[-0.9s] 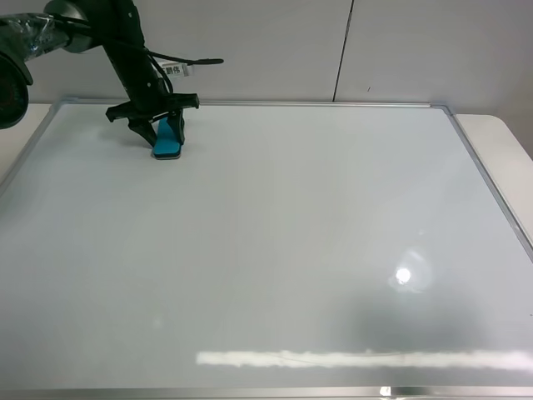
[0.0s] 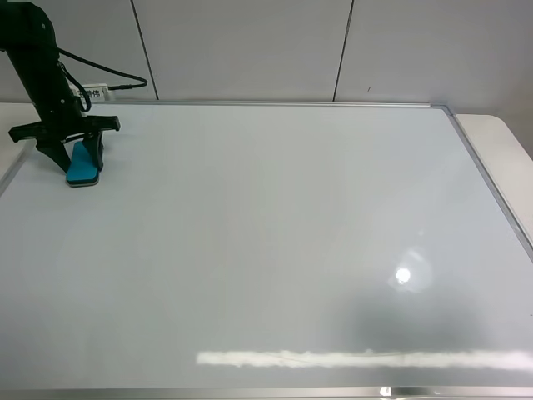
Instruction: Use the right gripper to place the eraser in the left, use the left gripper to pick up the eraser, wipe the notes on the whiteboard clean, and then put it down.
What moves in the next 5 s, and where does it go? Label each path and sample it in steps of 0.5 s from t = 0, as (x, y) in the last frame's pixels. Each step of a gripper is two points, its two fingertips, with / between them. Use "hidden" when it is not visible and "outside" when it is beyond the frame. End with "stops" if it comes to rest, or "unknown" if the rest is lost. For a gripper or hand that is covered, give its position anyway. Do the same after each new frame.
blue whiteboard eraser: (84, 163) (55, 164) (31, 174) (39, 228) (41, 244) (44, 259) (40, 262) (36, 266) stops
left gripper: (68, 172)/(100, 170) (33, 173)/(73, 172) (4, 184)/(52, 183) (14, 243)/(60, 236) (16, 256)/(60, 252) (17, 264)/(63, 263) (9, 241)/(68, 243) (0, 218)/(72, 223) outside outside outside

